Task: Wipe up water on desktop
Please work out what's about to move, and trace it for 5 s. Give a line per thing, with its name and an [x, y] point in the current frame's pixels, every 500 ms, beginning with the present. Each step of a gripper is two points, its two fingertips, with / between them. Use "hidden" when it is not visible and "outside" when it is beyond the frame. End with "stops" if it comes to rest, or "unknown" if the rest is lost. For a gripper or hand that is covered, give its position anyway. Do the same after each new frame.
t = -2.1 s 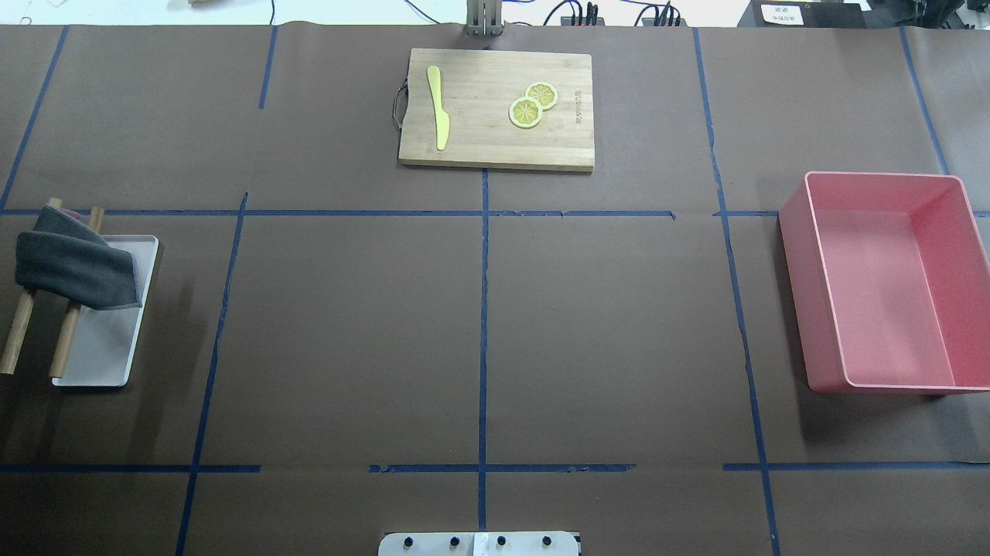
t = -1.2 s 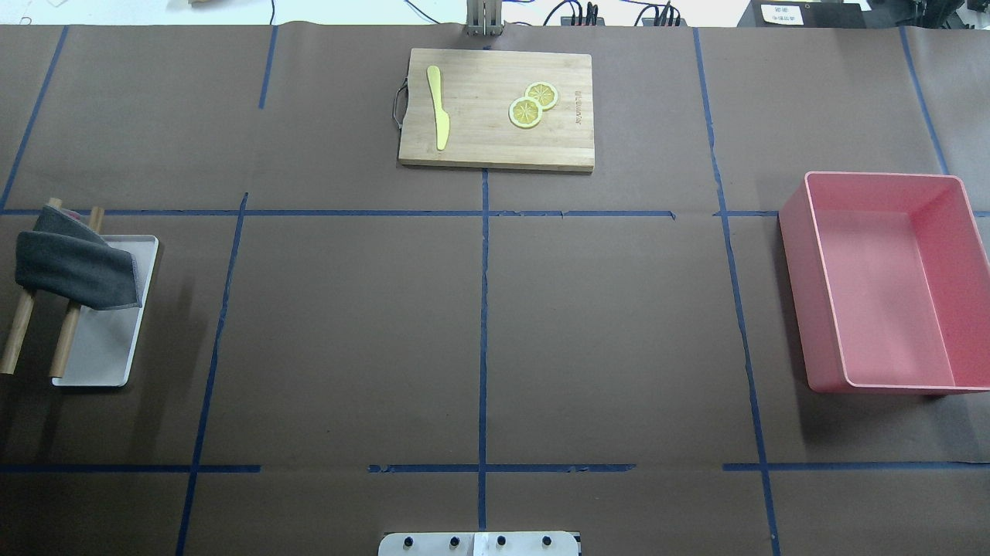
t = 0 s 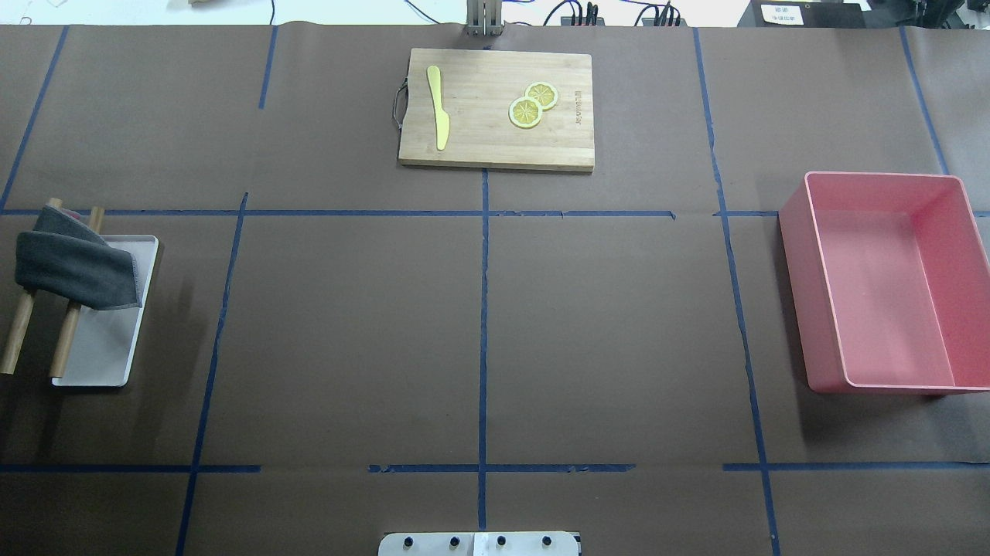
gray and pink cloth: [74, 264] [74, 264] [74, 264] [74, 264] [75, 252] [75, 239] [76, 227] [171, 215] [277, 203] [359, 202] [407, 216]
robot's left gripper: outside outside outside/[46, 234] [11, 245]/[59, 245] [36, 248]/[44, 248] [34, 243]/[39, 243] [39, 217]/[45, 216] [87, 169]/[91, 165] [217, 164]/[221, 159] [335, 188]/[339, 182] [375, 202]/[379, 195]
robot's right gripper: outside outside outside outside outside outside outside [943, 243]/[978, 203] [806, 218]/[825, 166] [672, 213]/[683, 153] [582, 219]/[598, 154]

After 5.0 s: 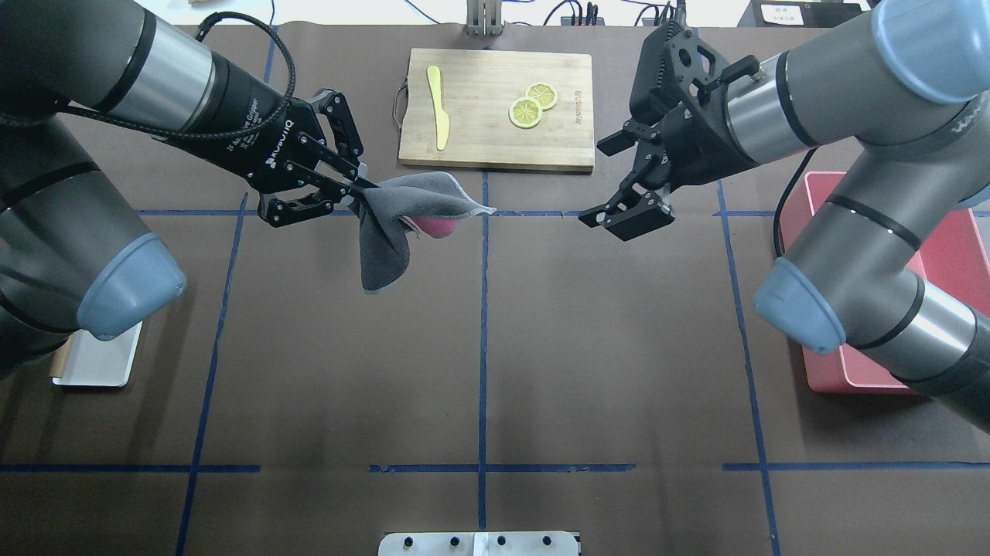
gray and pink cloth: [407, 216] [429, 214] [461, 221] [480, 225] [484, 227] [493, 231] [504, 236] [516, 240] [549, 234] [583, 227] [616, 221]
robot's left gripper: [375, 202]/[378, 195] [395, 197]/[398, 191] [433, 203]/[436, 196] [456, 203]/[459, 196] [462, 201]/[464, 194] [462, 198]/[465, 191] [459, 205]/[469, 181] [421, 228]/[461, 148] [328, 227]/[378, 166] [182, 211]/[240, 187] outside/[51, 213]
robot's right gripper: [583, 219]/[599, 153] [526, 244]/[546, 172] [508, 254]/[529, 180] [507, 255]/[528, 182] [507, 250]/[523, 195] [509, 214]/[510, 211] [512, 213]/[513, 210] [526, 216]/[527, 213] [576, 214]/[578, 212] [623, 201]/[625, 200] [644, 211]/[646, 211]

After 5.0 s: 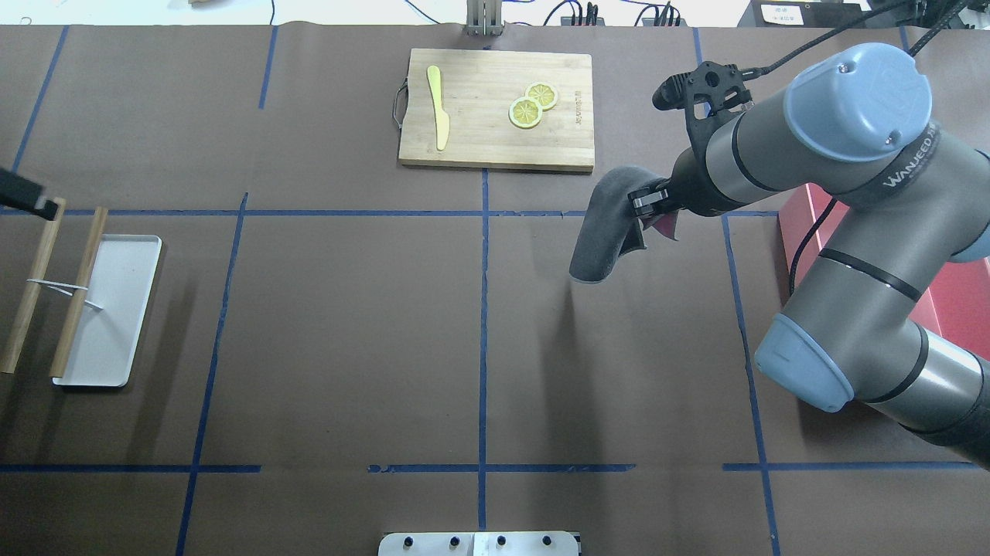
gray and pink cloth: [616, 221] [628, 239] [641, 256] [654, 274] [606, 285] [554, 295] [571, 294] [672, 292] [651, 293] [563, 293] [607, 256]
robot's left gripper: outside/[54, 213] outside outside outside outside stops
robot's right gripper: [644, 211]/[646, 210] [658, 233]/[661, 233] [683, 256]/[685, 256] [693, 278]/[695, 278] [587, 291]/[589, 291] [527, 308]/[529, 308] [617, 305]/[619, 306] [730, 306]/[733, 306] [688, 301]/[690, 301] [580, 290]/[582, 290] [580, 268]/[582, 268]

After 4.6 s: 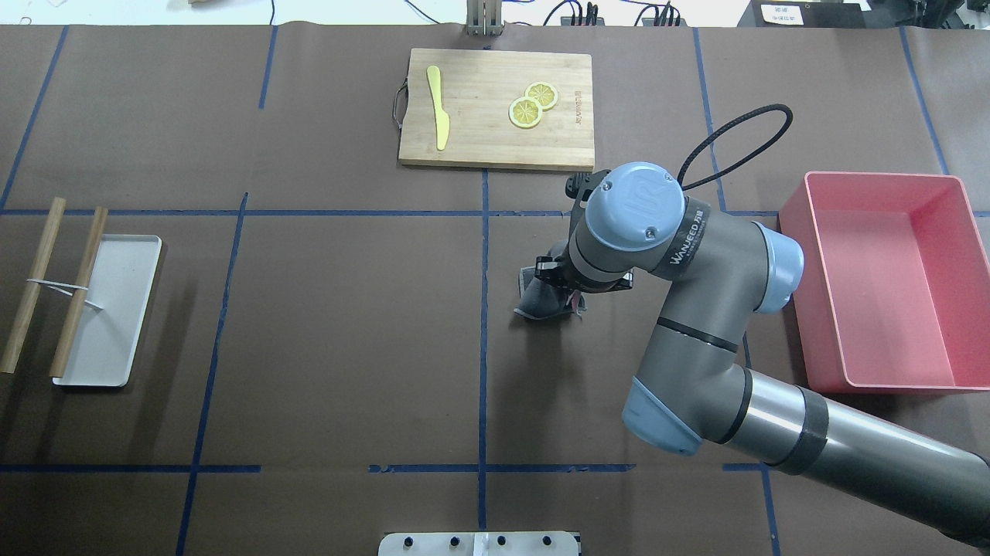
gray and pink cloth: [549, 293] [617, 250] [686, 206] [764, 200] [845, 206] [926, 212] [923, 230] [888, 254] [880, 259] stops
robot's right gripper: [573, 288]/[575, 288] [588, 262]/[590, 263] [705, 212]/[707, 212] [897, 177]/[900, 177] outside outside outside outside outside outside outside

